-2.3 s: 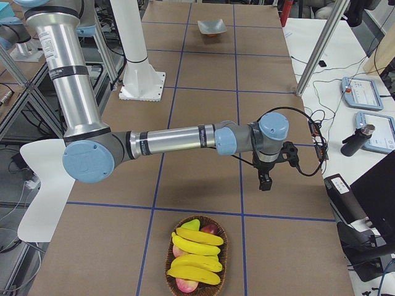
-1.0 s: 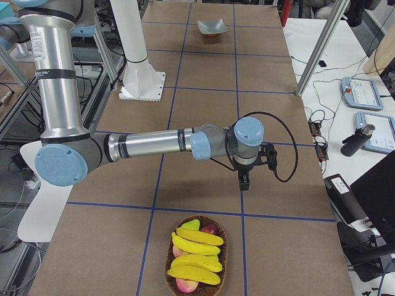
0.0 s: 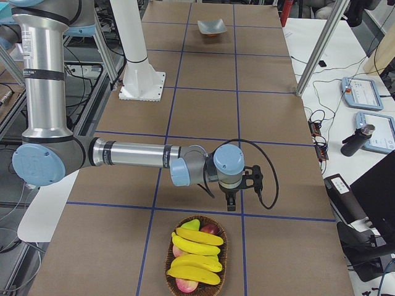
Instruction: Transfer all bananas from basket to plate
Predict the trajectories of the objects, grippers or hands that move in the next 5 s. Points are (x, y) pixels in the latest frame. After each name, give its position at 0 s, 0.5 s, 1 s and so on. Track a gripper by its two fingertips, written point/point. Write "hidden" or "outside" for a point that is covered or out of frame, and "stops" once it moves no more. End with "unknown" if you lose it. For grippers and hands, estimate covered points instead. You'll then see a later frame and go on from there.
robot's right gripper: (230, 183)/(231, 205) (227, 207)/(227, 230) (213, 233)/(213, 258) (198, 244)/(199, 269) (193, 252)/(194, 277) (189, 258)/(191, 283) (188, 261)/(190, 285) (187, 262)/(188, 285) (186, 263)/(187, 283) (187, 266)/(187, 278) (189, 266)/(190, 278)

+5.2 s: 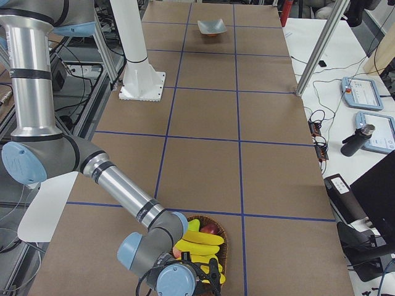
yellow banana: (198, 274) (211, 264) (225, 251) (244, 203) (258, 155) (267, 107) (257, 80) (244, 60) (241, 54) (238, 47) (236, 43)
robot's left gripper: outside/(225, 1) outside/(225, 1) outside/(227, 1) outside/(235, 2) (241, 9)/(243, 11) (242, 18)/(245, 19) (241, 23)/(247, 23) (245, 26)/(251, 25) (241, 32)/(247, 31) (237, 38)/(241, 36) (233, 42)/(236, 40)
robot's right gripper: (190, 267)/(191, 280) (195, 264)/(196, 277) (216, 239)/(216, 253) (236, 192)/(236, 204) (255, 141)/(256, 151) (261, 99)/(262, 107) (248, 73)/(248, 81) (234, 53)/(234, 61) (227, 44)/(227, 51) (225, 39)/(226, 46) (226, 38)/(227, 45)

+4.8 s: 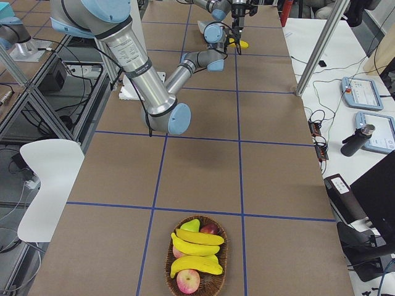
yellow banana: (236, 43) (236, 43) (235, 42) (233, 41) (224, 36) (218, 31) (217, 28) stops
robot's left gripper: (234, 41)/(238, 38) (232, 43)/(236, 41) (232, 45)/(235, 43) (232, 46)/(234, 45) (225, 43)/(227, 42) (220, 31)/(222, 31) (220, 28)/(223, 29) (215, 26)/(218, 28) (214, 24)/(217, 27) (215, 23)/(217, 26) (214, 20)/(219, 25)
robot's right gripper: (226, 38)/(226, 46) (225, 37)/(226, 45) (225, 37)/(225, 44) (223, 35)/(224, 48) (220, 44)/(222, 61) (230, 69)/(230, 85) (240, 90)/(240, 107) (246, 98)/(246, 114) (248, 100)/(248, 116) stops

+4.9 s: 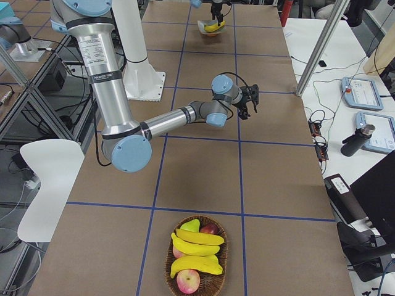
robot's left gripper: (214, 20)/(218, 25) (216, 20)/(221, 26) (221, 19)/(226, 24) (225, 18)/(229, 22) (225, 19)/(230, 22) (225, 19)/(230, 22) (226, 19)/(230, 22) (226, 19)/(230, 22) (227, 17)/(231, 21) stops
robot's right gripper: (249, 99)/(249, 116) (255, 107)/(255, 124) (249, 143)/(249, 162) (231, 190)/(232, 212) (214, 224)/(214, 250) (210, 243)/(207, 270) (212, 251)/(207, 277) (213, 252)/(207, 277) (212, 248)/(207, 272) (211, 249)/(208, 272) (210, 252)/(206, 274)

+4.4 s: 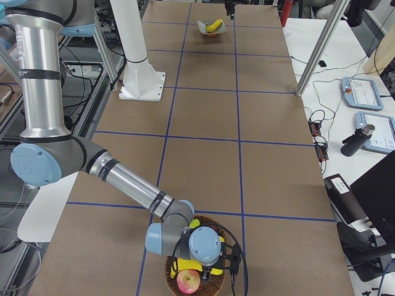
curved yellow banana: (196, 265) (197, 266) (197, 267) (202, 265) (207, 263) (214, 255) (227, 225) (244, 180) (248, 147) (246, 121) (243, 96)
robot's left gripper: (228, 15)/(232, 19) (228, 15)/(232, 19) (228, 15)/(232, 19) (229, 15)/(232, 19) (229, 15)/(232, 19) (228, 15)/(232, 19) (229, 16)/(233, 19) (236, 18)/(241, 21) (242, 21)/(247, 22) (242, 25)/(248, 26) (242, 28)/(247, 28)
robot's right gripper: (211, 248)/(207, 271) (210, 251)/(207, 273) (210, 255)/(207, 274) (211, 259)/(209, 271) (220, 257)/(219, 269) (227, 248)/(226, 261) (238, 229)/(237, 241) (255, 180)/(254, 191) (264, 132)/(264, 142) (258, 102)/(258, 110) (254, 85)/(252, 92)

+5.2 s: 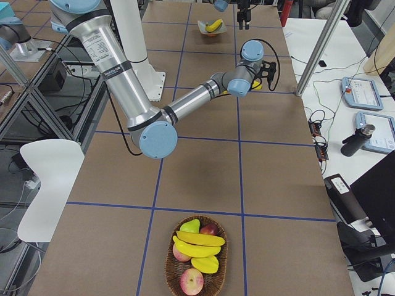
curved yellow banana: (242, 86) (234, 75) (226, 64) (220, 56) (218, 54) (217, 53) (216, 52) (215, 51) (215, 51) (214, 51) (223, 39)
robot's left gripper: (241, 30)/(246, 30) (233, 39)/(237, 37) (225, 47)/(225, 42) (219, 49)/(218, 42) (213, 53)/(210, 45) (212, 54)/(209, 45) (212, 55)/(209, 47) (212, 56)/(209, 48) (210, 56)/(208, 52) (210, 55)/(209, 51) (218, 44)/(217, 41)
robot's right gripper: (251, 79)/(249, 87) (239, 65)/(237, 72) (232, 55)/(230, 63) (231, 53)/(229, 61) (230, 51)/(227, 58) (228, 50)/(226, 57) (227, 49)/(225, 57) (226, 49)/(224, 56) (226, 47)/(224, 56) (228, 45)/(224, 61) (233, 57)/(229, 74)

